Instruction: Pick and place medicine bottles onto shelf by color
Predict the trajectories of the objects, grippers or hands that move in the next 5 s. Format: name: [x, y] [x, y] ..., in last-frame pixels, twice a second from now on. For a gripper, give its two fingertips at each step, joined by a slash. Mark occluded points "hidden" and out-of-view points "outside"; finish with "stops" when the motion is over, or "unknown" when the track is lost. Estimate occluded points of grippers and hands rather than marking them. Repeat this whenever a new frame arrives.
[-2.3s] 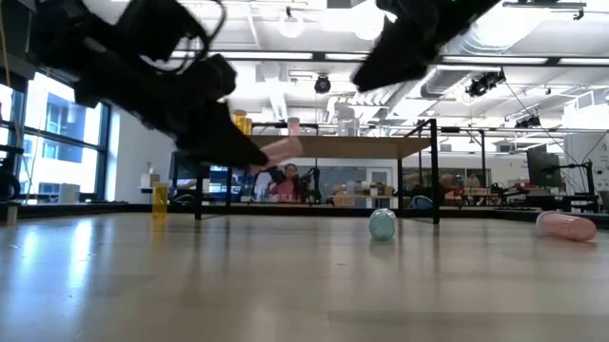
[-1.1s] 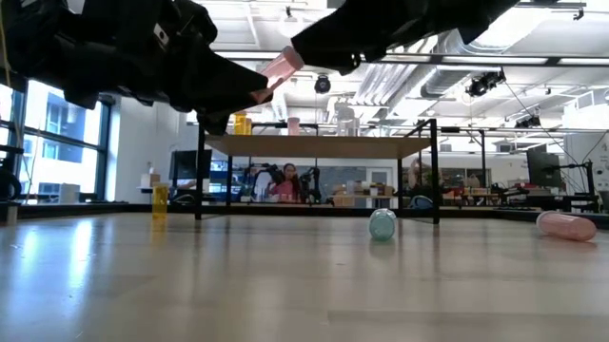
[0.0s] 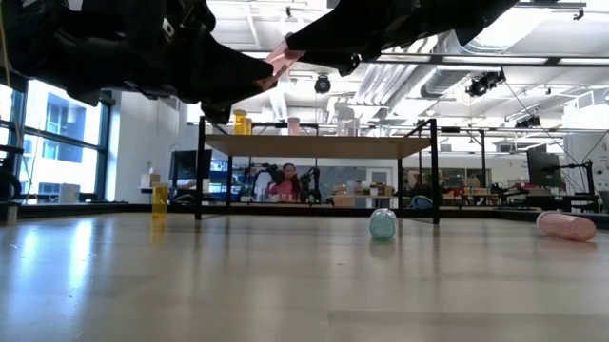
pink medicine bottle: [280, 66] [280, 71] [281, 77] [297, 62] [309, 56] [304, 85] [298, 121] stops
robot's left gripper: [279, 83]/[277, 75] [280, 88]/[278, 78] [274, 122]/[275, 111] [265, 140]/[266, 134] [260, 150]/[262, 145] stops
robot's right gripper: [291, 42]/[288, 51] [291, 43]/[289, 51] [292, 56]/[291, 64] [290, 39]/[293, 45] [313, 37]/[318, 42] [301, 75]/[306, 79] [296, 114]/[300, 116] [293, 116]/[298, 118] [292, 116]/[299, 120] [299, 105]/[305, 109] [322, 104]/[328, 109]

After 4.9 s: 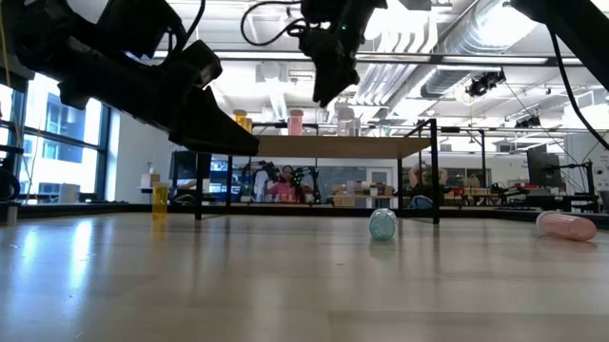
robot's left gripper: [259, 153]/[260, 147] [259, 153]/[260, 147] [259, 153]/[260, 147] [258, 154]/[259, 149] [257, 156]/[258, 152] [255, 161]/[255, 157] stops
robot's right gripper: [316, 102]/[322, 107] [321, 106]/[327, 112] [329, 112]/[336, 116] [333, 113]/[340, 117] [343, 91]/[348, 98] [370, 81]/[369, 90] [421, 116]/[420, 122] [526, 111]/[515, 118] outside outside outside

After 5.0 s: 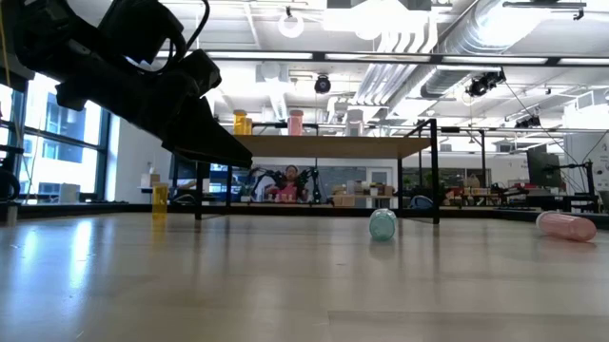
teal medicine bottle: hidden hidden hidden hidden hidden hidden hidden hidden [411, 31] [403, 62] [397, 96]
robot's right gripper: outside outside outside outside outside outside outside outside [409, 9]/[407, 12] [403, 48]/[406, 50] [394, 88]/[398, 90]

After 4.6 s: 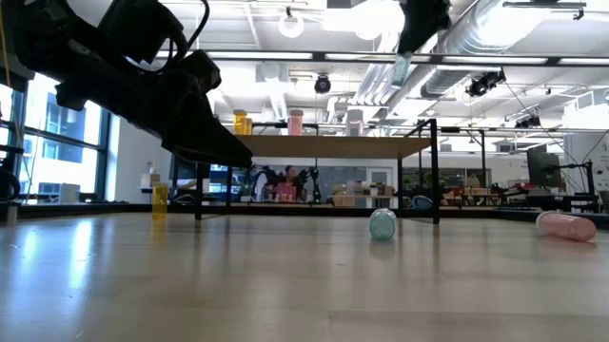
teal medicine bottle: [402, 68] [396, 102] [393, 120] stops
robot's left gripper: [253, 165]/[253, 159] [252, 165]/[254, 159] [252, 165]/[254, 159] [252, 165]/[254, 159] [252, 165]/[254, 159] [252, 165]/[254, 159] [252, 165]/[253, 159] [250, 162]/[250, 157] [221, 142]/[224, 136] [179, 128]/[184, 121] [134, 118]/[148, 115]
robot's right gripper: [400, 56]/[403, 59] [393, 93]/[397, 96] [389, 111]/[394, 113] [391, 113]/[396, 115] [390, 113]/[396, 115] [388, 113]/[398, 116] [390, 98]/[399, 102] [424, 71]/[427, 78] [440, 73]/[439, 85] [425, 100]/[422, 110] [425, 89]/[420, 102]

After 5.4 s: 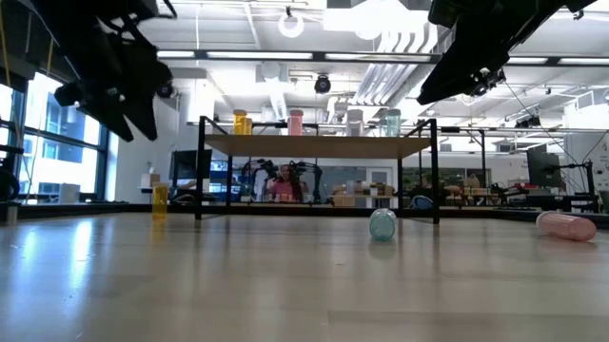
yellow medicine bottle: [160, 199] [160, 199] [160, 199] [160, 198] [159, 198] [159, 197] [162, 169] [174, 105] [220, 77] [238, 110] [237, 119]
robot's left gripper: [131, 140]/[154, 140] [144, 170]/[171, 174] [141, 184]/[169, 192] [154, 182]/[178, 190] [156, 185]/[172, 190] [157, 185]/[168, 189] [157, 153]/[168, 157] [168, 91]/[178, 93] [215, 65]/[223, 64] [233, 101]/[240, 102] [231, 107]/[239, 108]

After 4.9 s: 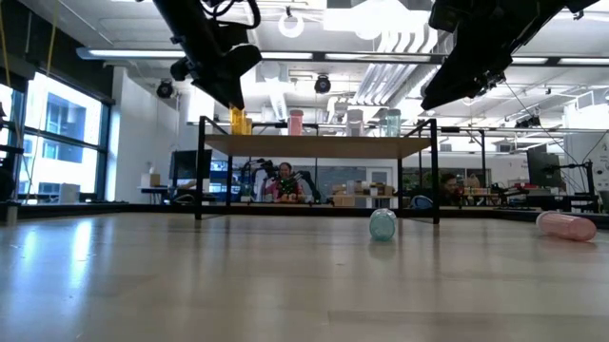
robot's left gripper: [231, 107]/[239, 108] [231, 107]/[238, 108] [231, 107]/[238, 108] [235, 104]/[245, 105] [230, 105]/[242, 107] [224, 106]/[236, 108] [224, 97]/[236, 98] [225, 60]/[234, 51] [217, 70]/[223, 61] [217, 80]/[221, 68] [217, 62]/[220, 47]
robot's right gripper: [427, 95]/[423, 107] [427, 95]/[423, 107] [427, 95]/[423, 107] [427, 95]/[423, 107] [427, 96]/[423, 108] [427, 96]/[423, 108] [427, 96]/[423, 108] [462, 107]/[451, 119] [532, 126]/[519, 138] outside/[576, 121] outside

